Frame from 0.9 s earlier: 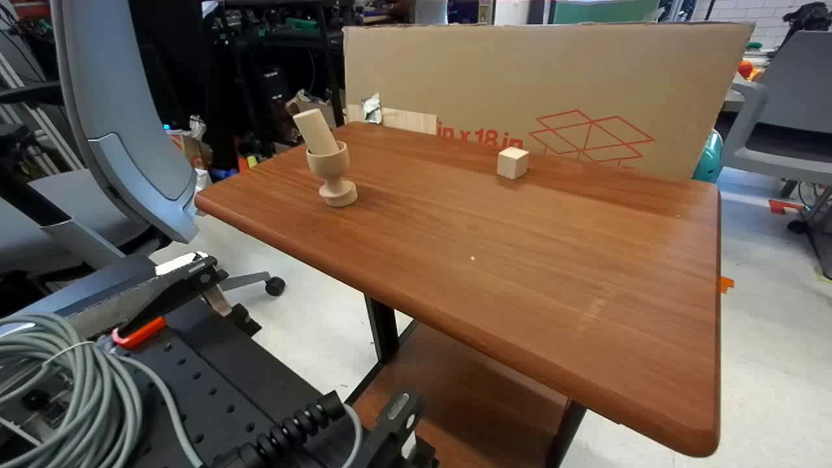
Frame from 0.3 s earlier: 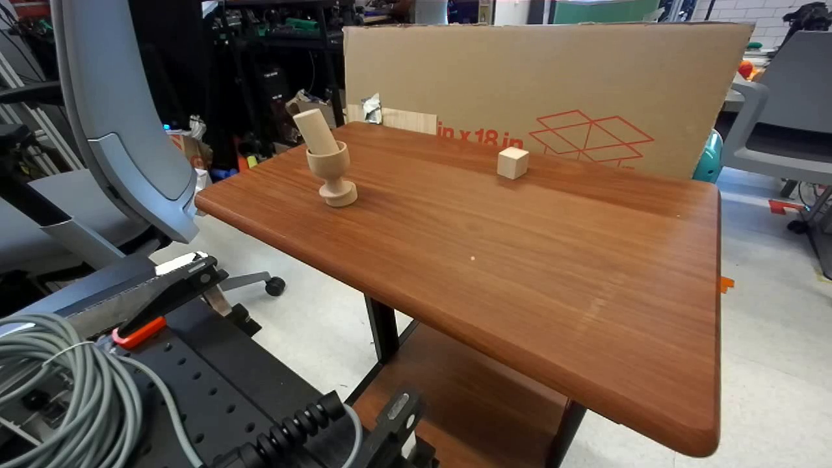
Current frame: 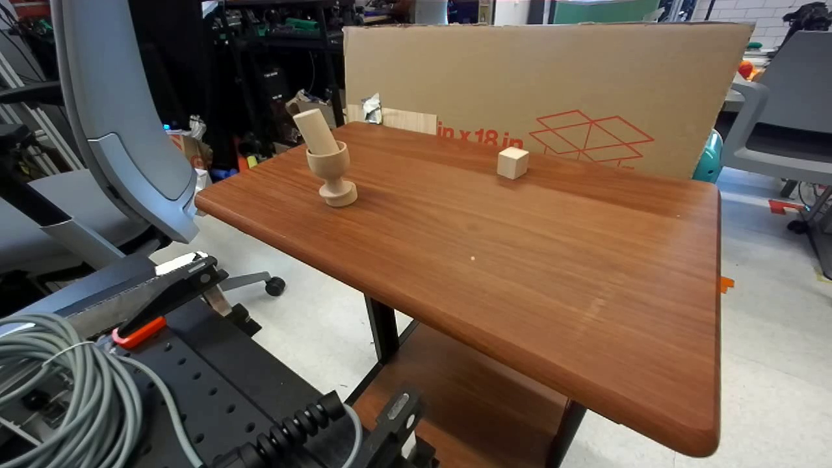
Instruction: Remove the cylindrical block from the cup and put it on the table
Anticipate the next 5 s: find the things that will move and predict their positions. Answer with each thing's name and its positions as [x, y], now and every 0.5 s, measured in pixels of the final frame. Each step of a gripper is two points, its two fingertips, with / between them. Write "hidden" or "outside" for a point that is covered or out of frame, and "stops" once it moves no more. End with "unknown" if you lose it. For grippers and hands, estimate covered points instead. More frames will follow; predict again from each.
wooden cylindrical block: [317, 135] [317, 135] [317, 135] [317, 135] [317, 135] [317, 135] [317, 135] [317, 135] [309, 135] [306, 128] [300, 60]
black Robotiq gripper: outside outside outside outside [164, 69]/[291, 43] [205, 98]/[312, 76] [247, 107]/[332, 88] [267, 126]/[337, 110] [283, 143]/[329, 134] [291, 137]/[324, 130] [281, 68]/[319, 62]

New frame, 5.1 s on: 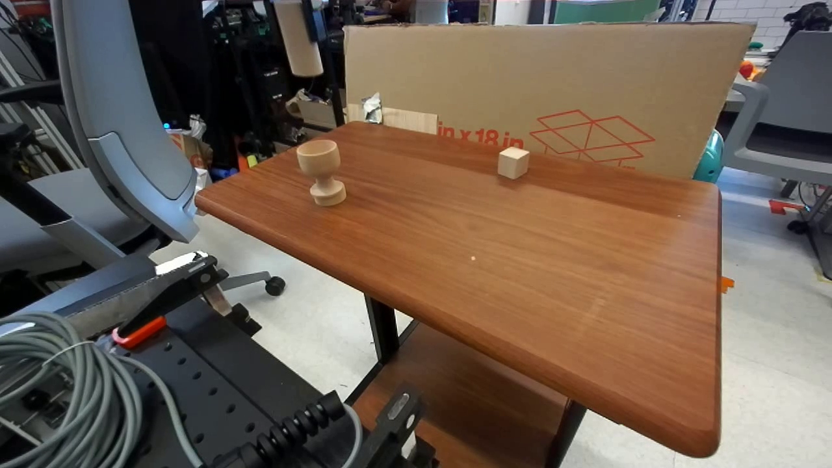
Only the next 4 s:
wooden cylindrical block: [298, 38] hidden [608, 39] [609, 77] [610, 142] [611, 206] [610, 219] stops
black Robotiq gripper: [278, 45]/[317, 40] outside [578, 45]/[637, 40] [580, 83]/[636, 80] [584, 144]/[635, 145] [587, 206]/[633, 211] [580, 214]/[635, 217] [533, 164]/[631, 162] [456, 73]/[558, 57]

